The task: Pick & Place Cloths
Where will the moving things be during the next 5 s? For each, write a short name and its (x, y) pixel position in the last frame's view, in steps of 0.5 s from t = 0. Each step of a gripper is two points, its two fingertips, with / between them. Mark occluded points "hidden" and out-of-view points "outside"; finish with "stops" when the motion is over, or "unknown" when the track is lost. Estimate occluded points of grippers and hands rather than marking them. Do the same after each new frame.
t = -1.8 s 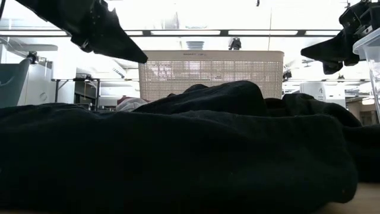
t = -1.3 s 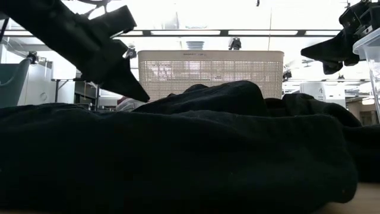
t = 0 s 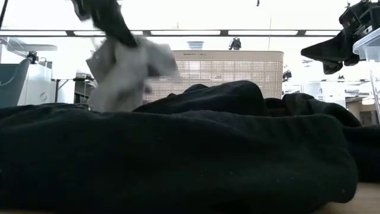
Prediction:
light grey cloth: (128, 76) (64, 5) hidden hidden hidden hidden hidden hidden hidden hidden hidden
robot's left gripper: (139, 42)/(139, 42) outside outside outside outside outside outside (140, 50)/(149, 47) (128, 84)/(135, 87) (122, 102)/(129, 106) (128, 111)/(133, 114)

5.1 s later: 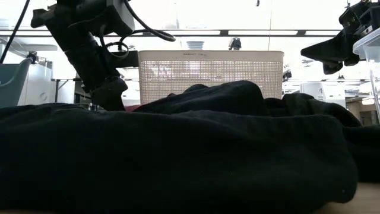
maroon cloth: (129, 117) (128, 118) (121, 82) (134, 18) hidden hidden hidden hidden hidden hidden hidden
blue plastic basket: (3, 106) (3, 106) (3, 106) (3, 106) (3, 106) (3, 106) (3, 96) (2, 70) (10, 102) (12, 112) (12, 112)
robot's left gripper: (129, 111)/(132, 114) (125, 118)/(125, 118) (118, 38)/(119, 38) outside outside outside outside outside outside outside outside

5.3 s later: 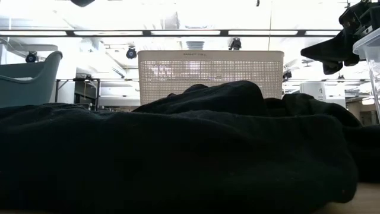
black cloth with white tag: (175, 152) (175, 152) (173, 151) (163, 139) (158, 83) (112, 29) hidden hidden hidden hidden hidden
robot's left gripper: outside (162, 9)/outside (142, 123)/(125, 122) (135, 145)/(134, 145) (149, 33)/(149, 33) outside outside outside outside outside outside

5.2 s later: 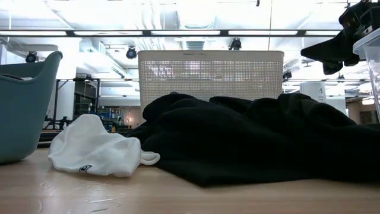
maroon cloth: (5, 89) (5, 89) (5, 89) (6, 83) stops
white cloth face mask: (98, 149) (98, 149) (98, 149) (97, 150) (97, 150) (94, 150) (105, 124) (125, 81) (163, 19) (201, 1) (223, 8)
robot's left gripper: outside outside (131, 74)/(135, 65) (107, 103)/(103, 96) (136, 69)/(135, 58) (135, 116)/(131, 111) (135, 147)/(132, 149) (139, 116)/(139, 115) (181, 7)/(181, 6) outside outside

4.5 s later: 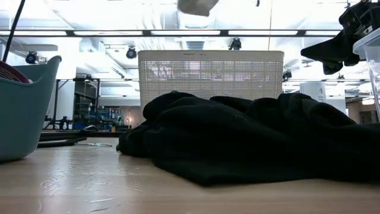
white cloth face mask: (201, 1) (223, 8) (217, 17) (210, 25) (206, 22) (204, 6) (208, 3) (210, 1) hidden hidden hidden
robot's left gripper: outside outside outside outside (208, 6)/(209, 5) outside outside outside outside outside outside
robot's right gripper: (301, 53)/(301, 53) (300, 54)/(300, 54) (300, 34)/(300, 34) outside (283, 4)/(276, 15) outside/(238, 12) outside outside outside outside outside

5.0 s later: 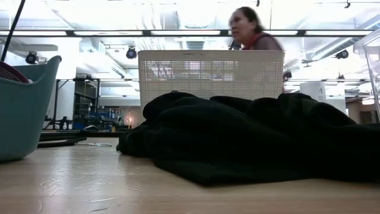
large black garment: (255, 140) (255, 140) (255, 140) (255, 140) (255, 140) (257, 141) (260, 137) (267, 110) (273, 83) (279, 69) (240, 68)
robot's left gripper: outside outside outside (211, 3)/(212, 0) (209, 45)/(214, 27) (206, 116)/(214, 118) (218, 150)/(223, 153) (231, 85)/(233, 84) outside outside outside
robot's right gripper: outside outside outside outside outside outside outside outside outside outside outside/(231, 1)

